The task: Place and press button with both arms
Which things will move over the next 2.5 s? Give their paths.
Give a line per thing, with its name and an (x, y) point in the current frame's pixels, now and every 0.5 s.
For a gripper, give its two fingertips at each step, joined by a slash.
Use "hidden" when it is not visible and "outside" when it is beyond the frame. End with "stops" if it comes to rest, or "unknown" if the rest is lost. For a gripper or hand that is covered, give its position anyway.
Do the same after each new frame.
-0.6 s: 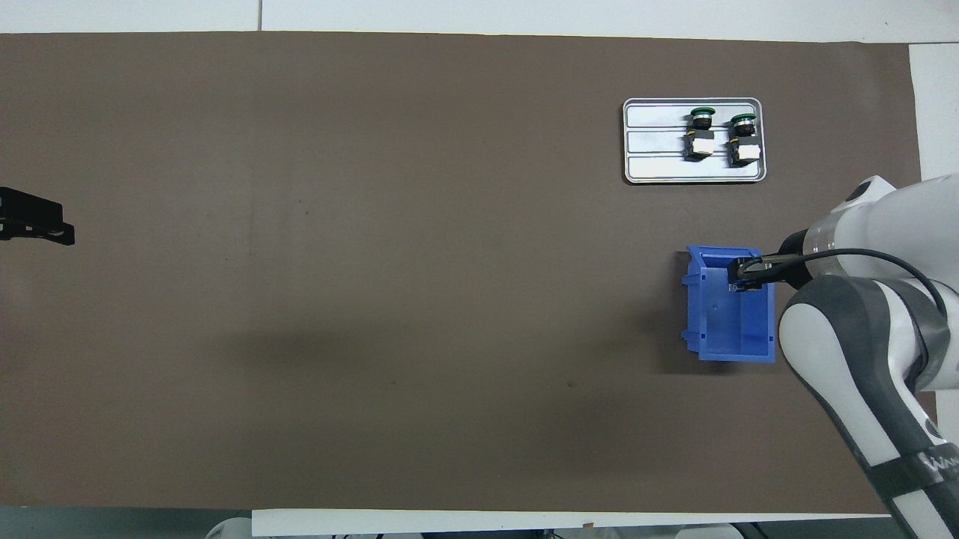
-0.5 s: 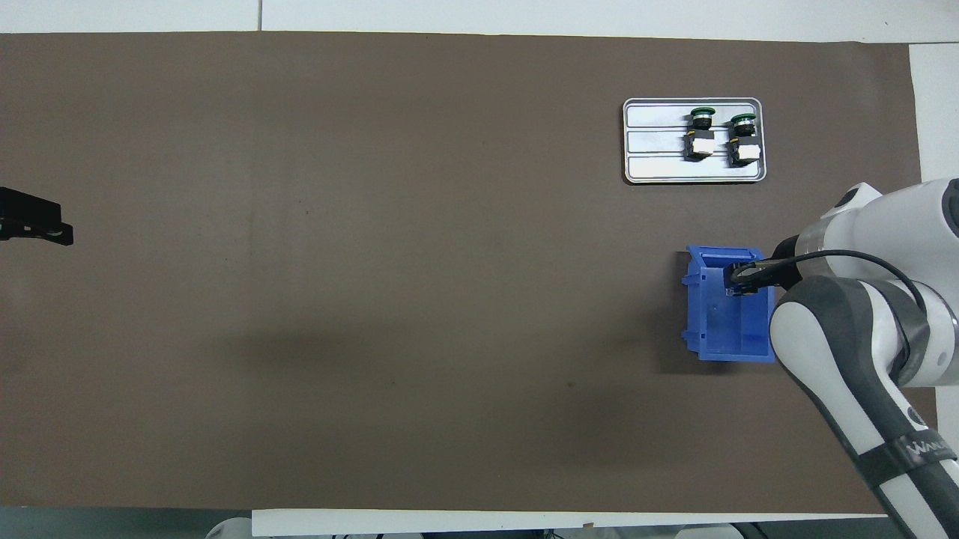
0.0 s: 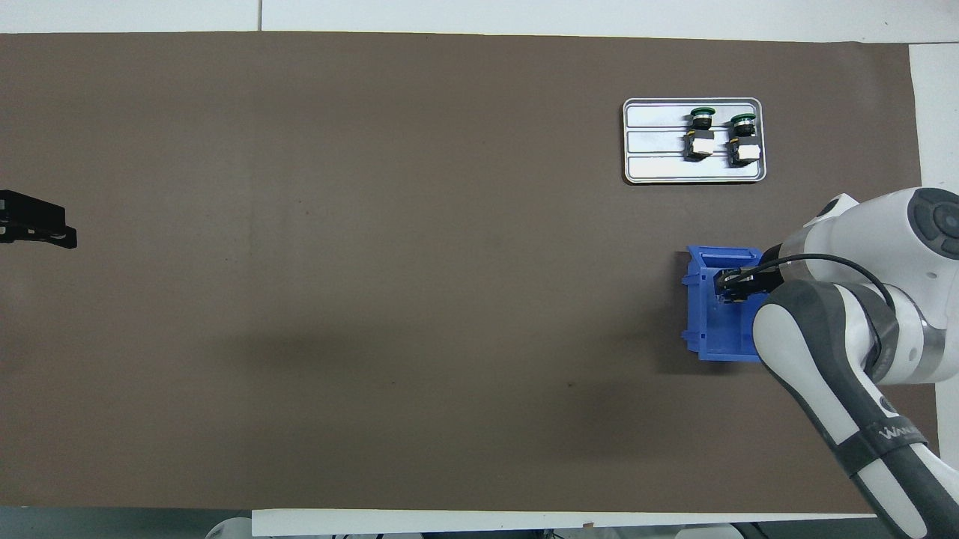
robot's right gripper: (741, 285)/(721, 286) (736, 290)/(715, 290) (741, 289)/(711, 290) (744, 286)/(714, 287) (823, 255)/(760, 259) (957, 248)/(870, 250)

